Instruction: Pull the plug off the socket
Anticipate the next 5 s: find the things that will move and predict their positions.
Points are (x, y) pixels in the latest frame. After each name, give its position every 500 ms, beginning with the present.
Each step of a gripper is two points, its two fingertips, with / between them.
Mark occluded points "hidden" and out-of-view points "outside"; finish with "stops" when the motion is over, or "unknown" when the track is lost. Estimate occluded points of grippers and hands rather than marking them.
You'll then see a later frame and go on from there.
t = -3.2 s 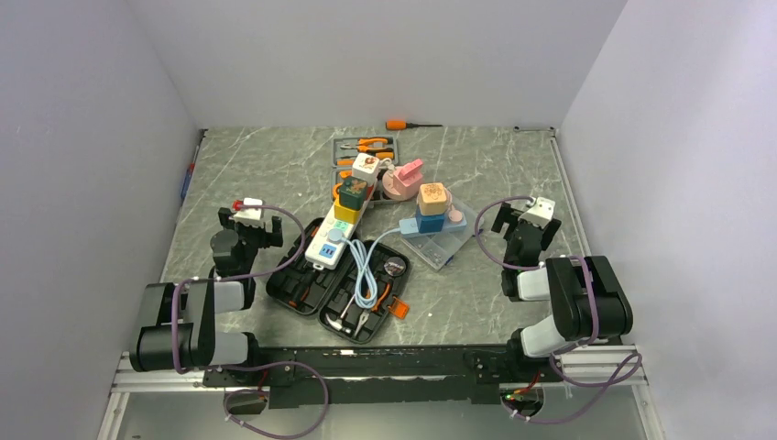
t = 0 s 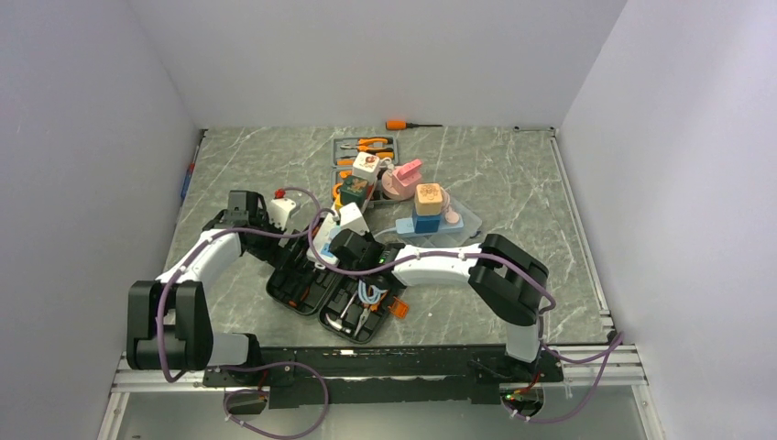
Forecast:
black open tool case: (338, 281) (305, 278) (272, 275) (263, 275) (258, 276) (257, 276) (257, 276) (254, 277) (249, 279) (244, 281) (239, 283)
light blue coiled cable: (367, 272) (374, 273) (381, 275) (382, 276) (382, 278) (382, 278) (381, 278) (380, 278) (378, 277) stops
robot's left gripper: (263, 245)/(289, 262) (258, 250)/(280, 264) (199, 267)/(222, 279) (162, 261)/(196, 275) (242, 212)/(269, 233) (286, 215)/(308, 235) (304, 208)/(325, 229) (300, 227)/(319, 250) (266, 233)/(284, 259) (321, 178)/(338, 212) (392, 221)/(400, 252)
robot's right gripper: (358, 252)/(365, 249) (363, 248)/(367, 246) (371, 251)/(375, 249) (373, 254)/(377, 253) (363, 262)/(393, 253) (392, 251)/(404, 251) (399, 254)/(410, 255) (405, 257)/(416, 259) (424, 259)/(437, 262) (438, 245)/(464, 253) (451, 247)/(481, 260)

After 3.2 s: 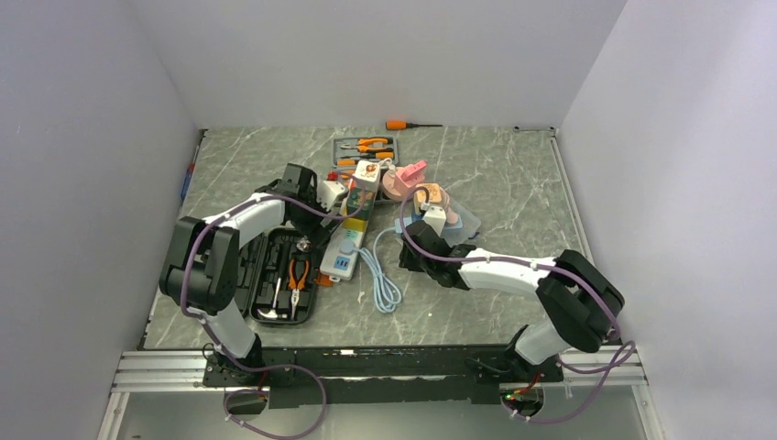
white power strip with cube adapters: (351, 227) (349, 228) (347, 228) (345, 229) (344, 229) (342, 229) stops
black open tool case: (257, 276) (252, 278) (247, 280) (242, 282) (236, 284) (231, 286) (226, 288) (221, 290) (216, 292) stops
clear plastic organizer box: (442, 227) (444, 223) (446, 220) (447, 216) (449, 212) (451, 208) (453, 204) (455, 201) (457, 197) (460, 194) (464, 194)
light blue coiled cable: (381, 278) (379, 278) (377, 277) (375, 277) (373, 276) (371, 276) stops
light blue round plug: (346, 246) (343, 246) (341, 246) (338, 246) (335, 246) (333, 246) (330, 246) stops
robot's left gripper: (306, 221)/(326, 242) (285, 230)/(303, 257) (269, 204)/(291, 231) (364, 207)/(375, 240) (395, 221)/(404, 250) (399, 233)/(400, 235) (392, 224)/(394, 226) (383, 220)/(385, 223) (379, 222)/(381, 225) (374, 222)/(376, 225) (370, 228)/(372, 232)
robot's right gripper: (402, 255)/(413, 256) (410, 260)/(422, 262) (433, 253)/(446, 257) (445, 243)/(475, 255) (453, 255)/(482, 268) (443, 260)/(467, 270) (469, 243)/(484, 255) (443, 254)/(445, 255) (416, 237)/(416, 237) (452, 225)/(452, 225) (480, 210)/(480, 211)

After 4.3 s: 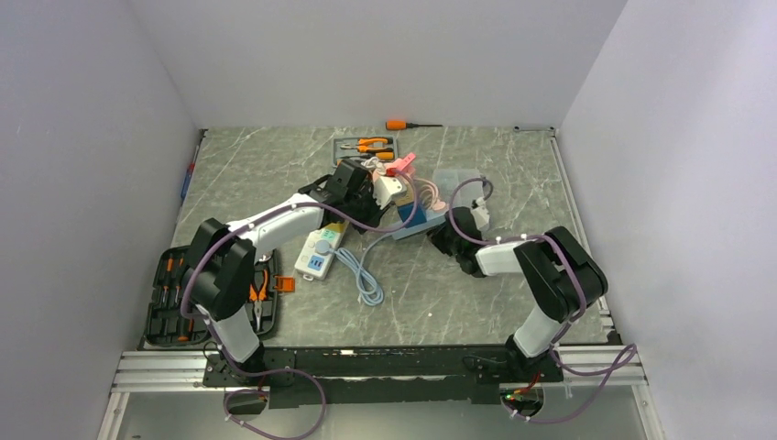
clear plastic organizer box: (458, 194) (462, 194) (467, 193) (472, 192) (476, 192) (481, 191) (486, 190) (490, 190) (495, 189) (500, 188) (505, 188)
light blue coiled cable: (363, 273) (366, 274) (368, 275) (371, 276) (373, 277) (376, 278) (379, 279) (381, 280) (384, 281) stops
light blue round plug: (323, 247) (325, 249) (327, 250) (330, 252) (332, 254) (334, 256) (336, 258) (338, 259) (341, 261) stops
robot's left gripper: (376, 221)/(378, 225) (371, 225)/(373, 229) (367, 226)/(370, 232) (365, 223)/(369, 232) (361, 220)/(366, 230) (361, 218)/(367, 230) (303, 168)/(323, 183) (268, 179)/(293, 191) (272, 205)/(294, 216) (305, 219)/(322, 235) (309, 213)/(324, 229)
robot's right gripper: (430, 233)/(430, 233) (468, 218)/(468, 218) (464, 181)/(466, 183) (414, 158)/(415, 159) (432, 175)/(433, 175) (467, 171)/(470, 173) (416, 132)/(440, 140) (325, 209)/(361, 203) (327, 233)/(362, 224) (379, 215)/(412, 217) (393, 210)/(427, 216)

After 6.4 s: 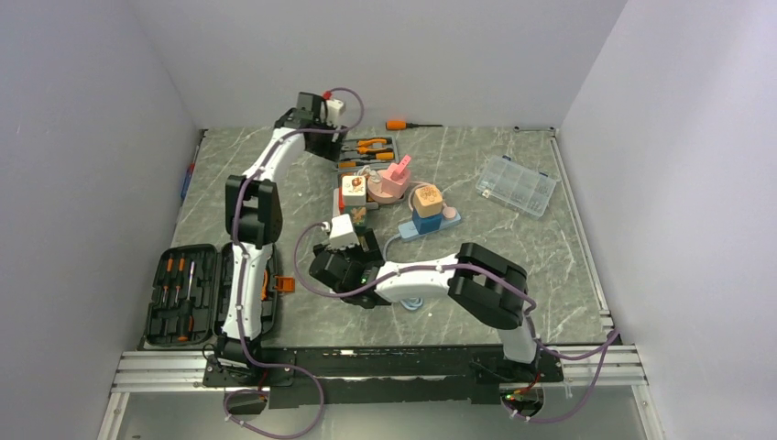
white power strip with cube adapters: (352, 241) (355, 243) (358, 247) (361, 250) (364, 254) (367, 257) (371, 261) (374, 264) (377, 268) (378, 271) (341, 264)
grey case with orange tools: (365, 169) (355, 171) (343, 173) (330, 176) (318, 178) (305, 181) (293, 183) (280, 186) (268, 188) (256, 191) (256, 191)
pink round socket with pink plug: (390, 181) (390, 183) (390, 184) (391, 186) (391, 188) (391, 190) (391, 192) (392, 193) (392, 195) (392, 197) (382, 193)
light blue coiled cable: (396, 286) (400, 286) (406, 286) (411, 287) (416, 287) (422, 288) (427, 288) (433, 288) (438, 289) (440, 289) (396, 284)
light blue round plug: (351, 270) (355, 272) (360, 274) (365, 276) (370, 279) (376, 281) (381, 284) (386, 286) (391, 288) (393, 290) (345, 287)
robot's left gripper: (317, 150)/(339, 159) (320, 155)/(339, 170) (317, 153)/(333, 171) (251, 164)/(271, 179) (317, 172)/(336, 187) (317, 169)/(337, 181) (326, 170)/(346, 184) (313, 168)/(331, 183) (230, 171)/(251, 185) (208, 184)/(237, 198) (233, 182)/(261, 196)
robot's right gripper: (337, 254)/(370, 244) (343, 253)/(376, 248) (367, 259)/(399, 261) (405, 265)/(437, 273) (416, 271)/(448, 280) (418, 272)/(449, 281) (417, 273)/(449, 282) (421, 276)/(453, 284) (421, 276)/(453, 285) (407, 262)/(439, 267) (365, 228)/(395, 231)

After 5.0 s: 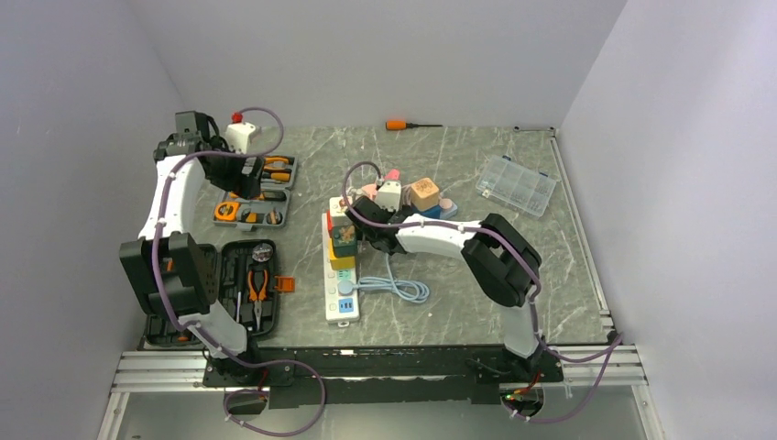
white power strip with cube adapters: (341, 264) (341, 264) (341, 264) (342, 260) (342, 250) stops
light blue round plug: (345, 287) (345, 287) (345, 287) (345, 283) (345, 273) (345, 273) (345, 273) (342, 272) stops
robot's left gripper: (232, 180)/(260, 194) (241, 201)/(267, 218) (251, 225)/(275, 247) (251, 224)/(274, 247) (253, 223)/(276, 247) (253, 234)/(275, 262) stops
robot's right gripper: (365, 230)/(396, 233) (385, 230)/(413, 234) (369, 222)/(374, 222) (375, 207)/(380, 207) (384, 217)/(409, 219) (365, 271)/(395, 260) (364, 283)/(391, 268) (359, 278)/(382, 262) (372, 288)/(399, 271) (354, 285)/(379, 262) (353, 276)/(376, 256)

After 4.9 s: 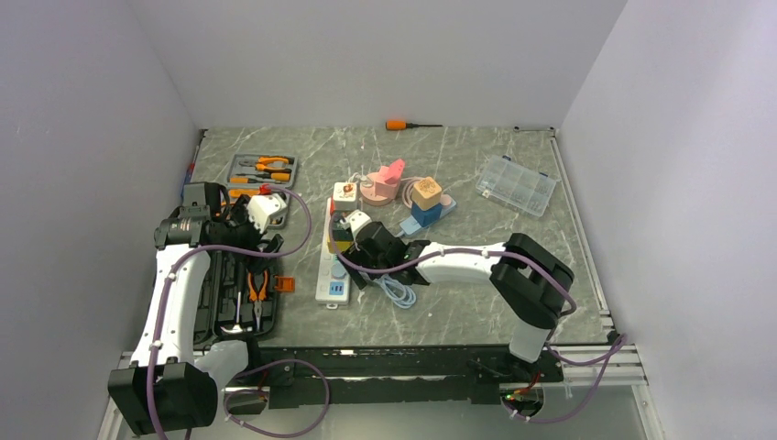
white power strip with cube adapters: (338, 248) (337, 248) (335, 248) (333, 247) (330, 246) (330, 246) (330, 245) (330, 243) (333, 231) stops
light blue coiled cable: (390, 284) (388, 286) (386, 288) (381, 289) (377, 288) (379, 293) (379, 294) (376, 297) (374, 283) stops
light blue round plug: (339, 270) (337, 270) (334, 271) (330, 271) (327, 270) (327, 270) (327, 270) (328, 266) (330, 250) stops
robot's left gripper: (256, 234)/(277, 261) (257, 231)/(278, 258) (268, 244)/(285, 276) (282, 254)/(289, 291) (298, 270)/(296, 302) (301, 273)/(297, 304) (300, 268)/(297, 299) (301, 266)/(298, 296) (305, 263)/(302, 288) (310, 257)/(309, 279) (317, 268)/(315, 276)
robot's right gripper: (353, 275)/(377, 254) (350, 283)/(370, 265) (349, 281)/(359, 272) (345, 281)/(352, 276) (344, 269)/(345, 269) (338, 293)/(358, 275) (343, 284)/(352, 274) (347, 278)/(350, 276) (345, 263)/(348, 261) stops

